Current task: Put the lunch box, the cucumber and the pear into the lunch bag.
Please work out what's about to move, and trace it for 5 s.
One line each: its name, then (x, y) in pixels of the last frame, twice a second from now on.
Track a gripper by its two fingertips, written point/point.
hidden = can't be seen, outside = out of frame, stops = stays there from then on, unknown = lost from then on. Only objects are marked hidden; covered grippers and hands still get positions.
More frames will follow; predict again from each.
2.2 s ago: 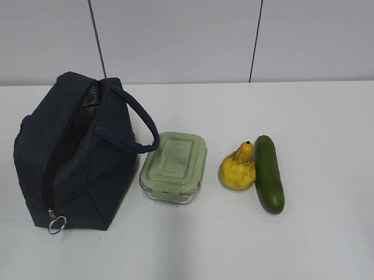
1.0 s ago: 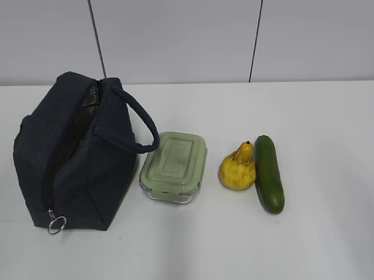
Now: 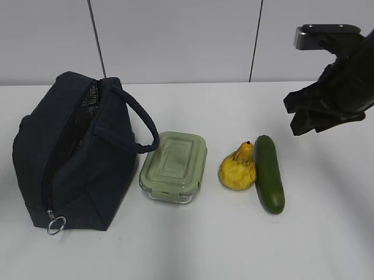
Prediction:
green cucumber: (269, 174) (269, 174) (269, 175) (276, 173) (286, 157) (273, 95) (224, 67) (136, 41) (65, 26) (64, 48) (73, 87)
robot's left gripper: outside outside/(4, 118) outside/(4, 118) outside/(4, 114) outside/(4, 117) (7, 134)/(22, 136) (26, 149)/(34, 149) (32, 148)/(32, 148) stops
robot's right gripper: (294, 132)/(313, 129) (264, 134)/(289, 135) (256, 145)/(280, 147) (255, 161)/(279, 162) (265, 151)/(285, 150) (254, 68)/(275, 69) (211, 52)/(230, 54) outside outside (42, 16)/(59, 17) (39, 39)/(63, 35)

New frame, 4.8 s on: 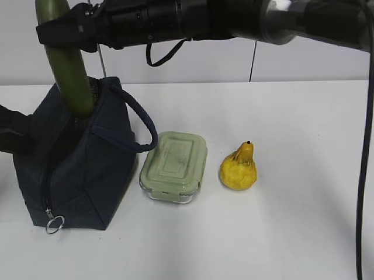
green cucumber: (65, 57) (83, 130) (84, 130) hidden hidden hidden hidden hidden hidden hidden hidden
yellow pear: (238, 169) (238, 169) (238, 169) (238, 169) (238, 168) (235, 167) (184, 141) (133, 115) (89, 94) (67, 89) (60, 93)
robot's right gripper: (44, 32)/(61, 29) (52, 34)/(76, 32) (198, 86)/(216, 79) (229, 121)/(253, 115) (228, 151)/(251, 146) (233, 151)/(245, 149) (234, 134)/(243, 132) (145, 43)/(155, 41) (86, 72)/(98, 68) (63, 79)/(75, 75) (55, 71)/(67, 67)

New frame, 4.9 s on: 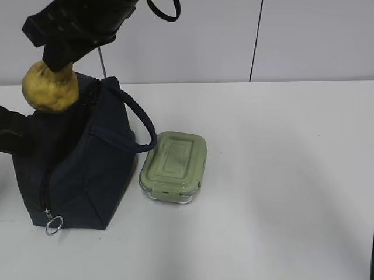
yellow pear: (51, 85) (90, 121) (76, 146) hidden hidden hidden hidden hidden hidden hidden hidden
lunch box with green lid: (174, 167) (174, 167) (174, 167) (174, 167) (174, 167) (174, 167) (172, 167) (168, 166) (163, 167) (192, 102) (106, 43)
robot's right gripper: (54, 63)/(65, 59) (99, 108)/(108, 102) (79, 112)/(102, 98) (154, 70)/(172, 66) (201, 123)/(213, 132) (196, 146)/(212, 161) (188, 155)/(203, 172) (174, 157)/(190, 172) (173, 163)/(183, 172) (216, 106)/(226, 113) (129, 18)/(143, 27)

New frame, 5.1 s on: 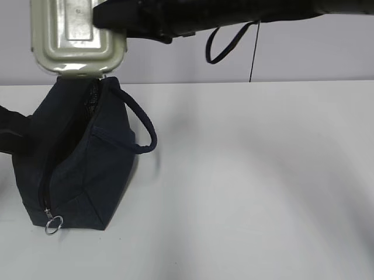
dark blue lunch bag: (75, 153) (75, 153) (79, 154) (84, 153) (83, 153) (81, 153) (80, 153) (86, 152) (124, 151) (162, 149) (176, 152)
yellow pear: hidden hidden (64, 181) (74, 180) (72, 180) (68, 180) (66, 181) (64, 181) hidden hidden (153, 176)
lunch box with green lid: (78, 30) (70, 56) (88, 103) (115, 134) (113, 130) (106, 131) (101, 132) (104, 133) (138, 131) (171, 130) (188, 136)
robot's left gripper: (32, 148)/(32, 148) (33, 148)/(33, 148) (33, 147)/(33, 147) (34, 147)/(34, 147) (35, 146)/(35, 146) (35, 146)/(35, 146) (35, 147)/(35, 147) (35, 147)/(35, 147) (77, 140)/(77, 140) (128, 134)/(128, 134) (119, 117)/(134, 120)
robot's right gripper: (102, 16)/(118, 24) (86, 54)/(102, 62) (96, 96)/(111, 99) (132, 130)/(147, 130) (110, 128)/(127, 129) (74, 111)/(100, 109) (118, 103)/(141, 101) (119, 124)/(129, 123) (153, 116)/(153, 116) (201, 125)/(201, 124) (196, 114)/(210, 110)

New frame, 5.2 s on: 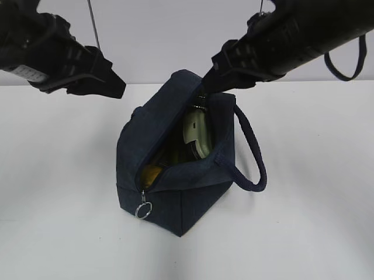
robot's left gripper: (109, 91)/(125, 95) (81, 56)/(99, 58) (82, 69)/(99, 71) (68, 77)/(83, 82) (69, 97)/(83, 102) stops
robot's right gripper: (202, 93)/(216, 89) (188, 47)/(201, 47) (169, 78)/(182, 75) (178, 208)/(189, 192) (178, 220)/(189, 205) (183, 205)/(195, 191) (168, 264)/(179, 248) (131, 237)/(153, 217) (128, 234)/(152, 218) (123, 234)/(147, 220) (125, 229)/(148, 214)

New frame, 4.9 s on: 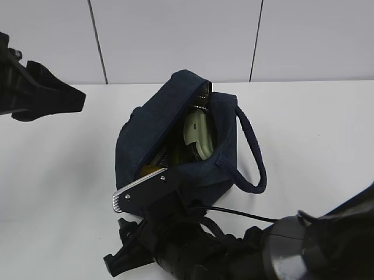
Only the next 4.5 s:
dark blue lunch bag: (179, 153) (179, 153) (180, 153) (181, 153) (183, 152) (183, 152) (184, 152) (186, 154) stops
lunch box with green lid: (193, 139) (193, 139) (193, 139) (195, 138) (198, 138) (199, 138) (199, 138) (201, 139) (199, 138) hidden
robot's left gripper: (69, 98)/(83, 102) (69, 98)/(83, 102) (69, 98)/(83, 102) (71, 97)/(85, 101) (83, 125)/(95, 133) (110, 146)/(119, 161) (123, 169)/(132, 189) (146, 181)/(147, 183) stops
robot's right gripper: (123, 230)/(146, 215) (128, 224)/(147, 212) (139, 214)/(139, 214) (136, 222)/(136, 222) (148, 187)/(148, 187) (151, 182)/(151, 182) (151, 182)/(152, 182) (150, 181)/(151, 180) (145, 142)/(146, 142) (165, 113)/(166, 113)

